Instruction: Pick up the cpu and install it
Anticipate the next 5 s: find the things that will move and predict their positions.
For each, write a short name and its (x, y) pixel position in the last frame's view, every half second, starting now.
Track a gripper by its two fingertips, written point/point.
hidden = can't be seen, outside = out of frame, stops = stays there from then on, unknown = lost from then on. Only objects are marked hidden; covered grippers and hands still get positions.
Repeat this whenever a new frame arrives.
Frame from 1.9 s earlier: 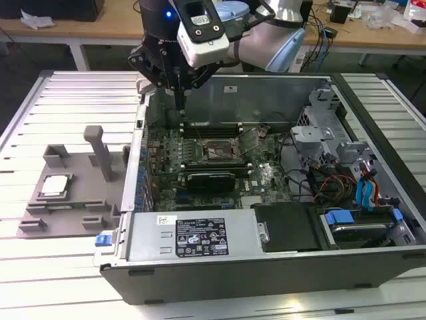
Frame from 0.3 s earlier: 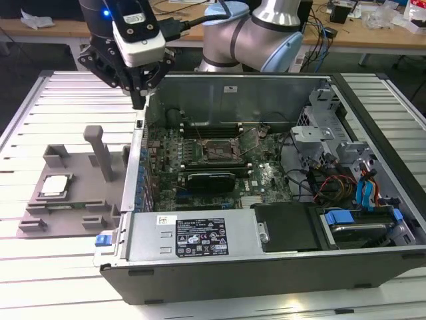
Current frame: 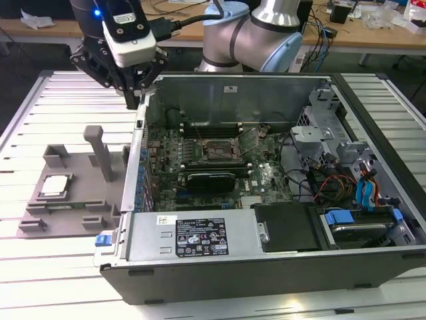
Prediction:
gripper: (138, 108)/(137, 108) (126, 108)/(126, 108) (117, 108)/(116, 108) (108, 108)/(107, 108) (96, 109)/(95, 109) (86, 109)/(86, 109) (78, 109)/(78, 109) (70, 110)/(69, 110) (61, 110)/(60, 110) (56, 110)/(55, 110) (49, 110)/(49, 110)

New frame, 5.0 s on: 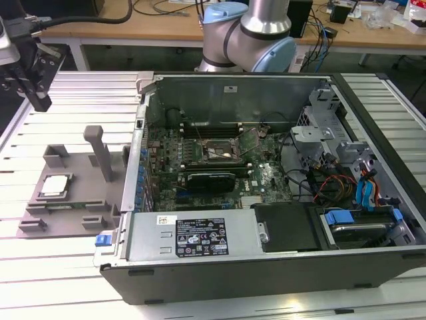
gripper: (49, 110)/(49, 110) (43, 110)/(43, 110) (39, 111)/(38, 111) (31, 111)/(30, 111) (24, 111)/(24, 111) (16, 111)/(16, 111) (8, 112)/(8, 112) (1, 112)/(0, 112) outside outside outside

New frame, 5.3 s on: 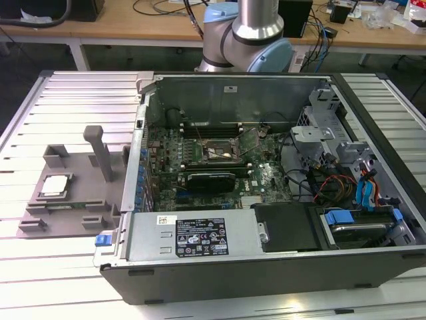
gripper: outside outside (7, 116)/(7, 116) (14, 118)/(13, 118) (16, 118)/(16, 118) (16, 118)/(16, 118) (16, 118)/(16, 118) (29, 117)/(1, 117) (31, 121)/(3, 120) (33, 124)/(6, 124) (36, 128)/(8, 127)

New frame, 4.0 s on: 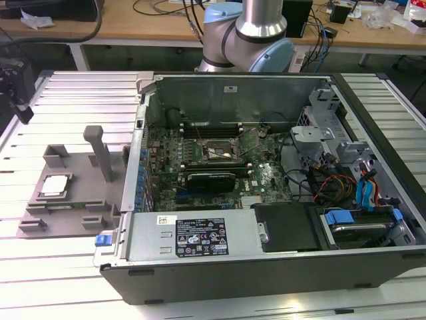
gripper: (31, 121)/(3, 120) (33, 124)/(6, 124) (36, 128)/(8, 127) (37, 130)/(10, 129) (38, 132)/(11, 132) (39, 134)/(13, 133) (40, 135)/(14, 135) (41, 137)/(14, 136) (42, 138)/(15, 137) (43, 139)/(16, 139) (44, 141)/(18, 140)

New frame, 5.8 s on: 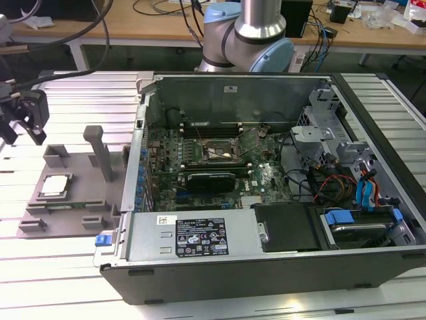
gripper: (45, 143)/(19, 142) (45, 144)/(20, 143) (46, 145)/(21, 145) (47, 147)/(22, 147) (49, 149)/(24, 149) (50, 152)/(25, 151) (51, 153)/(26, 152) (52, 154)/(27, 154) (52, 156)/(28, 155) (54, 158)/(30, 158) (55, 160)/(31, 160)

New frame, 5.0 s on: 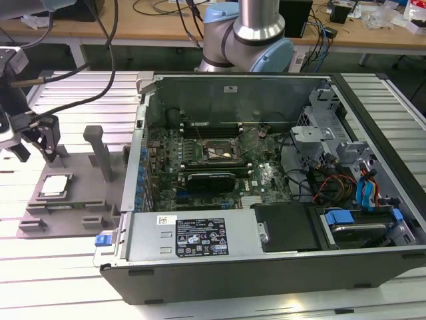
gripper: (55, 160)/(31, 160) (55, 164)/(30, 165) (57, 166)/(32, 167) (60, 170)/(36, 171) (62, 172)/(38, 174) (62, 174)/(39, 175) (64, 176)/(41, 178) (65, 178)/(42, 180) (66, 179)/(43, 181) (67, 181)/(44, 183) (68, 183)/(45, 185)

